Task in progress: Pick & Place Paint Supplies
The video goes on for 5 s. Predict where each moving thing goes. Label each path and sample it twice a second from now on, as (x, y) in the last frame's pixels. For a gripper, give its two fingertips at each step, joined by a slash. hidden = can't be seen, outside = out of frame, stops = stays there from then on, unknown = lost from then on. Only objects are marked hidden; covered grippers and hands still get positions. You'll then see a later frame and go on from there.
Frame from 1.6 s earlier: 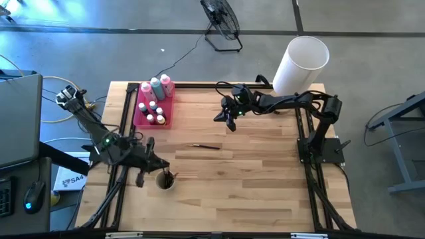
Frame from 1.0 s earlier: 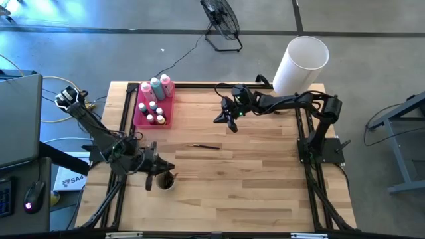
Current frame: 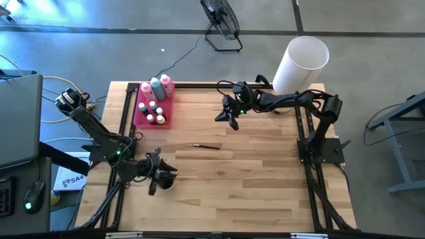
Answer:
thin black paintbrush: (204, 147) (204, 147) (204, 147) (204, 147) (204, 147) (204, 147) (204, 147) (205, 140) (206, 132) (208, 130) (209, 128)
robot's left gripper: (178, 171)/(177, 176) (174, 167)/(174, 173) (174, 153)/(174, 157) (179, 140)/(179, 141) (180, 127)/(180, 128) (179, 116)/(179, 116) (177, 111)/(177, 111) (177, 109)/(177, 109) (177, 109)/(177, 109) (177, 109)/(177, 109) (179, 114)/(179, 114)
robot's right gripper: (216, 120)/(216, 120) (215, 120)/(215, 120) (216, 124)/(216, 124) (215, 130)/(215, 130) (213, 138)/(213, 138) (207, 139)/(207, 139) (204, 150)/(204, 150) (204, 148)/(204, 148) (205, 149)/(205, 149) (205, 141)/(205, 141) (208, 128)/(208, 128)

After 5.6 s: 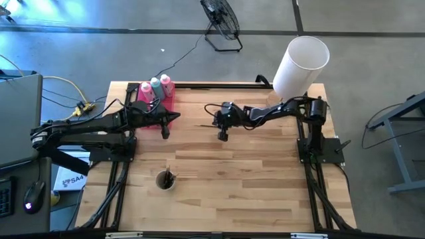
robot's left gripper: (181, 114)/(181, 114) (182, 118)/(182, 118) (182, 119)/(182, 120) (182, 120)/(182, 120) (184, 120)/(184, 120) (191, 121)/(191, 121) (195, 125)/(195, 125) (195, 123)/(195, 123) (195, 119)/(195, 119) stops
robot's right gripper: (213, 123)/(213, 123) (213, 127)/(214, 123) (212, 128)/(212, 126) (221, 119)/(221, 119) (241, 122)/(241, 122) (251, 130)/(251, 130) stops

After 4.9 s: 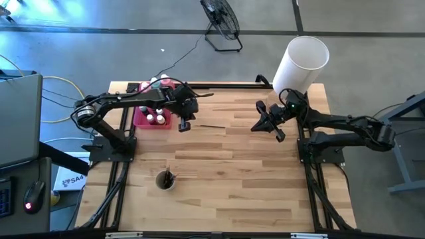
robot's left gripper: (195, 119)/(195, 119) (195, 118)/(195, 121) (196, 124)/(196, 127) (195, 125)/(195, 127) (193, 129)/(193, 132) stops
robot's right gripper: (251, 129)/(251, 129) (251, 129)/(251, 129) (251, 129)/(251, 129) (251, 129)/(251, 129) (251, 129)/(251, 129) (251, 129)/(251, 129) (251, 129)/(251, 129) (251, 130)/(251, 130) (251, 129)/(251, 129) (252, 136)/(252, 136) (250, 146)/(250, 146)

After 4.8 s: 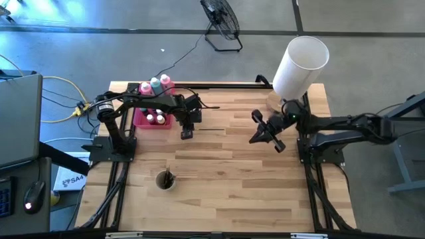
robot's right gripper: (249, 140)/(249, 140) (249, 145)/(249, 145) (246, 149)/(246, 149) (235, 146)/(235, 146) (222, 141)/(222, 141) (213, 139)/(213, 139) (215, 133)/(215, 133) (214, 139)/(214, 136) (216, 137)/(215, 130) (217, 136)/(217, 130) (217, 133)/(217, 132)

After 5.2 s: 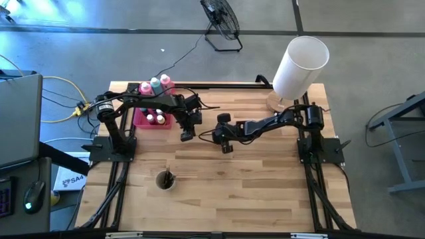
thin black paintbrush: (210, 134) (210, 134) (210, 135) (210, 133) (210, 129) (210, 128) (210, 132) (204, 127) (199, 123) (201, 119) (205, 117)
robot's left gripper: (195, 136)/(195, 136) (195, 136)/(195, 136) (194, 129)/(194, 132) (191, 112)/(192, 118) (186, 117)/(186, 118) (191, 114)/(191, 114) (191, 117)/(191, 118) (191, 119)/(191, 119) (191, 119)/(190, 119) (191, 115)/(190, 121) (191, 113)/(190, 119)
robot's right gripper: (217, 133)/(217, 133) (217, 134)/(216, 134) (219, 133)/(219, 133) (219, 132)/(219, 132) (219, 128)/(219, 128) (215, 128)/(215, 128) (214, 133)/(214, 133) (207, 125)/(207, 125) (204, 126)/(204, 125) (205, 124)/(205, 124) (211, 120)/(211, 120)

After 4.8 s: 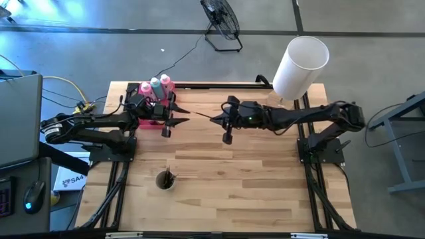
thin black paintbrush: (205, 116) (205, 118) (204, 120) (203, 119) (201, 117) (201, 118) (200, 117) (200, 116) (187, 119) (166, 133) (155, 145)
robot's left gripper: (191, 113)/(190, 119) (191, 114)/(190, 120) (191, 115)/(190, 120) (192, 115)/(191, 121) (189, 111)/(188, 118) (195, 116)/(193, 122) (196, 116)/(195, 120) (196, 117)/(196, 118) (185, 111)/(185, 111) (158, 123)/(158, 123) (146, 137)/(146, 137)
robot's right gripper: (211, 120)/(211, 120) (210, 122)/(210, 122) (210, 123)/(210, 123) (207, 122)/(207, 122) (205, 121)/(205, 121) (205, 121)/(205, 121) (205, 121)/(205, 121) (205, 121)/(205, 120) (216, 126)/(217, 118) (220, 126)/(221, 120) (220, 125)/(221, 121)

